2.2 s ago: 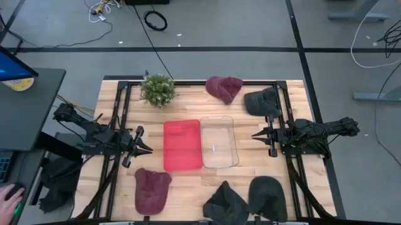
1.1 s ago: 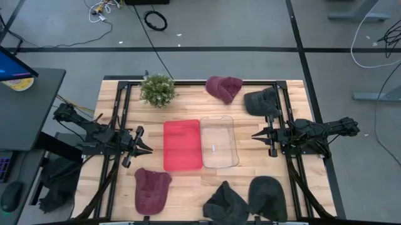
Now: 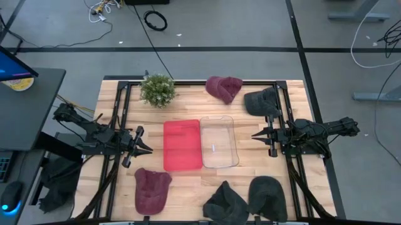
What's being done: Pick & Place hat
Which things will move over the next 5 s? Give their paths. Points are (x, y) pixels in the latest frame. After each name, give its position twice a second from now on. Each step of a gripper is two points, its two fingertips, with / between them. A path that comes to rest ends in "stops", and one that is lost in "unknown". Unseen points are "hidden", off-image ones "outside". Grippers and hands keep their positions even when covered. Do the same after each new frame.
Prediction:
robot's right gripper: (252, 139)/(251, 137) (252, 139)/(251, 137) (252, 139)/(251, 137) (252, 139)/(251, 137) (253, 136)/(253, 134) (312, 106)/(312, 104) (291, 97)/(291, 95) (273, 88)/(274, 88) (279, 95)/(281, 95) (269, 93)/(270, 93) (267, 97)/(268, 97)

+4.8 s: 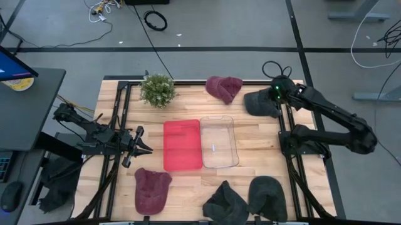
black baseball cap: (262, 103) (262, 103) (262, 103) (262, 103) (262, 103) (262, 103) (261, 103) (261, 103) (258, 104) (248, 100) (233, 115)
robot's right gripper: (269, 93)/(270, 93) (266, 97)/(267, 97) (262, 96)/(263, 96) (262, 99)/(264, 99) (260, 100)/(268, 99) (258, 101)/(265, 100) (259, 101)/(264, 100) (258, 102)/(262, 101) (257, 104)/(257, 103) (251, 101)/(251, 101) (240, 117)/(240, 117)

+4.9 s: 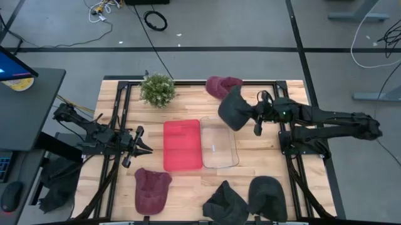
black baseball cap: (235, 110) (227, 133) (219, 141) (218, 144) stops
robot's right gripper: (242, 113)/(242, 113) (234, 135)/(234, 135) (228, 143)/(228, 143) (226, 144)/(226, 144) (226, 143)/(225, 141) (225, 142)/(224, 138) (229, 142)/(228, 139) (234, 153)/(232, 149) (231, 175)/(229, 172) (224, 185)/(221, 179) (228, 206)/(221, 196)

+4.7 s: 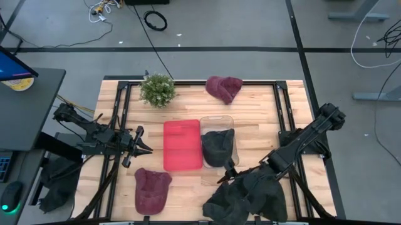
black baseball cap: (226, 205) (226, 205) (226, 205) (221, 195) (218, 184) (218, 170) (218, 156) (218, 146) (215, 146) (219, 147) (220, 147)
robot's right gripper: (224, 193)/(218, 184) (230, 210)/(223, 201) (231, 216)/(225, 207) (233, 212)/(232, 212) (224, 179)/(224, 179) (222, 148)/(222, 148) (219, 147)/(219, 147) (217, 148)/(217, 148) (214, 149)/(214, 148) (218, 149)/(218, 142) (235, 134)/(236, 127)

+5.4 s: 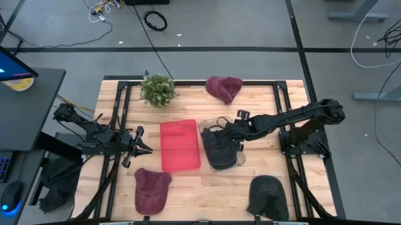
black baseball cap: (268, 198) (268, 198) (268, 198) (268, 198) (268, 198) (268, 198) (268, 198) (268, 198) (268, 198) (267, 198) (261, 192)
robot's right gripper: (232, 132)/(233, 127) (225, 135)/(225, 130) (225, 136)/(225, 132) (230, 134)/(230, 130) (235, 136)/(236, 132) (238, 147)/(238, 143) (252, 171)/(252, 166) (271, 190)/(271, 185) (275, 199)/(275, 194) (271, 195)/(271, 191) (269, 191)/(269, 190)

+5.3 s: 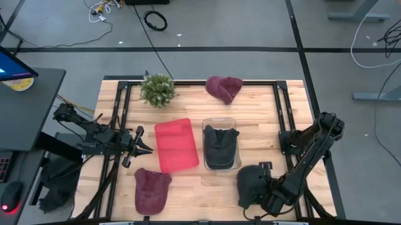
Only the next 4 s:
black baseball cap: (220, 150) (215, 145) (214, 143) (218, 143) (221, 144) (222, 146) (225, 147) (229, 147) (227, 149)
black baseball cap: (221, 146) (215, 141) (215, 140) (218, 140) (222, 141) (223, 143) (226, 144) (229, 144) (228, 146)
black baseball cap: (255, 187) (231, 157) (220, 143) (219, 140) (218, 137) (219, 139) (221, 140) stops
clear plastic container: (221, 144) (215, 139) (215, 137) (219, 137) (222, 137) (224, 140) (226, 141) (231, 141) (229, 143)
robot's right gripper: (258, 182)/(258, 181) (237, 155)/(237, 155) (219, 131)/(219, 131) (223, 134)/(223, 134) (223, 137)/(223, 136) (227, 134)/(227, 134) (228, 137)/(228, 136) (231, 140)/(231, 139) (229, 143)/(230, 138)

